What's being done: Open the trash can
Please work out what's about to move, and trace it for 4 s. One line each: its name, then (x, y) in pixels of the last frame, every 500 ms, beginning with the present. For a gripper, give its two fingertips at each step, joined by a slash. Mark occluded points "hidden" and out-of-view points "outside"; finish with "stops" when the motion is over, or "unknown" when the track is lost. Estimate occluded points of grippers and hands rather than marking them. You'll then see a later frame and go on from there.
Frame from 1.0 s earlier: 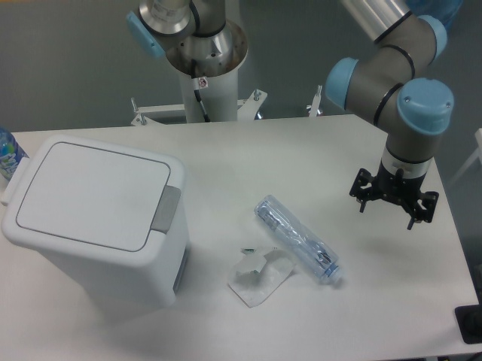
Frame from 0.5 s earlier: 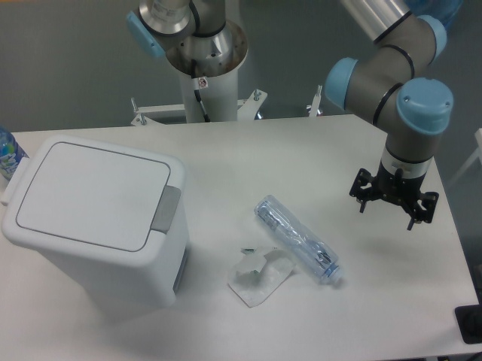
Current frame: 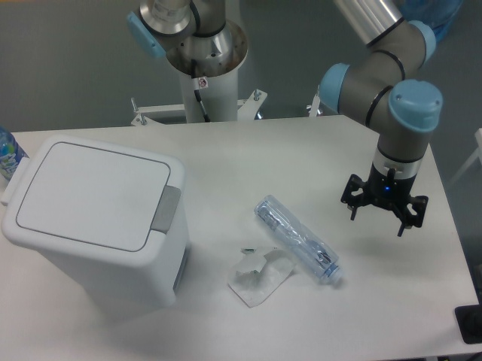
white trash can lid: (93, 196) (93, 196) (93, 196) (93, 196) (93, 196) (93, 196) (88, 193) (62, 181) (37, 169)
gripper: (399, 234)/(355, 219) (415, 235)/(362, 231) (368, 236)/(308, 224) (294, 210)/(237, 195) (269, 199)/(211, 184) (241, 216)/(186, 199) (230, 228)/(177, 212) (225, 235)/(173, 220) (227, 231)/(173, 216)

